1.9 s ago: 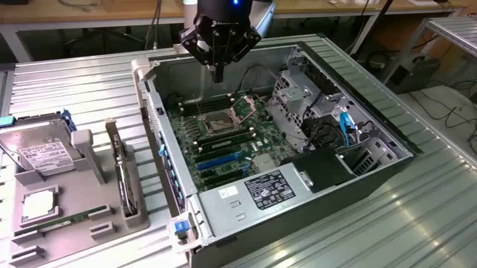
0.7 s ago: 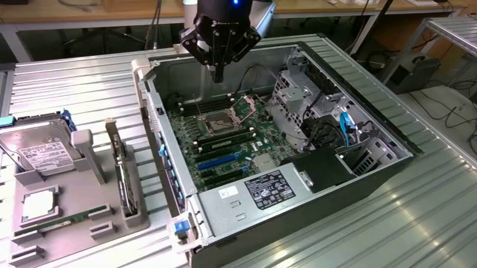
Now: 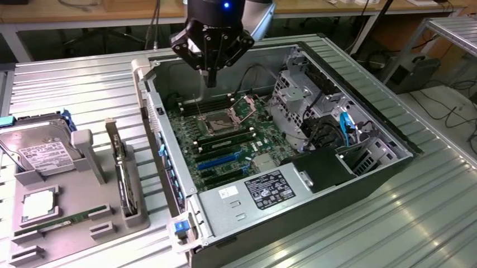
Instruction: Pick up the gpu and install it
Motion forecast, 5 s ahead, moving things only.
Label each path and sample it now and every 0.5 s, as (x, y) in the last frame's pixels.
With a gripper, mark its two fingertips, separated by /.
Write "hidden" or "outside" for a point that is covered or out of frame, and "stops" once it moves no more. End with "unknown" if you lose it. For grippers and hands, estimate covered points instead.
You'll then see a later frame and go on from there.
gripper: (211, 83)/(211, 83) (202, 88)/(202, 88) (192, 92)/(191, 92) (178, 97)/(178, 97) (163, 102)/(163, 102) (147, 109)/(146, 109) (132, 116)/(132, 116) (116, 124)/(115, 124) (113, 129)/(112, 129) stops

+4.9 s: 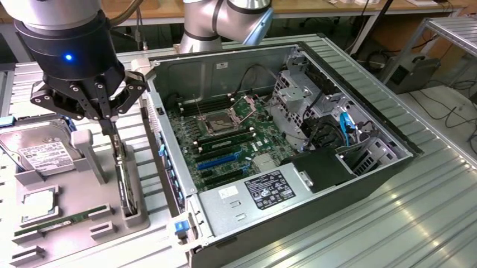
gripper: (110, 130)/(110, 130) (110, 130)/(110, 130) (110, 135)/(109, 135) (121, 139)/(103, 143) (123, 144)/(105, 148) (122, 150)/(105, 154) (122, 154)/(105, 158) (124, 158)/(107, 162) (125, 162)/(109, 166) (126, 165)/(110, 168) (127, 167)/(111, 171)

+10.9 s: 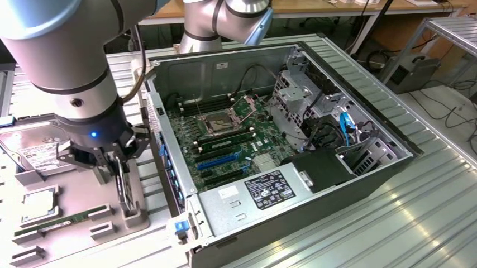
graphics card: (121, 174) (119, 169) (116, 162) (113, 155) (115, 145) (125, 132) (136, 118) (146, 105) (159, 94) (182, 93) (204, 93)
gripper: (126, 170)/(116, 172) (124, 164)/(114, 166) (121, 156)/(110, 159) (118, 147)/(107, 150) (116, 138)/(104, 141) (116, 128)/(104, 131) (122, 113)/(110, 115) (136, 97)/(123, 99) (155, 82)/(142, 84) (180, 78)/(168, 80) (199, 80)/(188, 82)

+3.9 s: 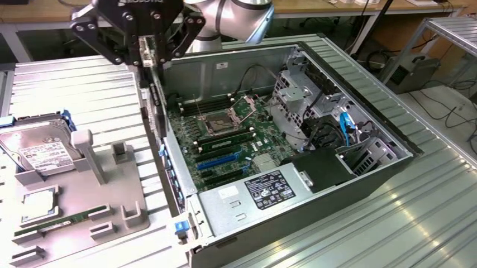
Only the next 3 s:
graphics card: (154, 94) (177, 93) (200, 93) (213, 95) (224, 97) (235, 100) (246, 102)
gripper: (149, 84)/(136, 86) (175, 79)/(163, 80) (194, 80)/(183, 81) (213, 83)/(202, 84) (226, 85)/(216, 87) (239, 87)/(230, 89) (250, 90)/(242, 92)

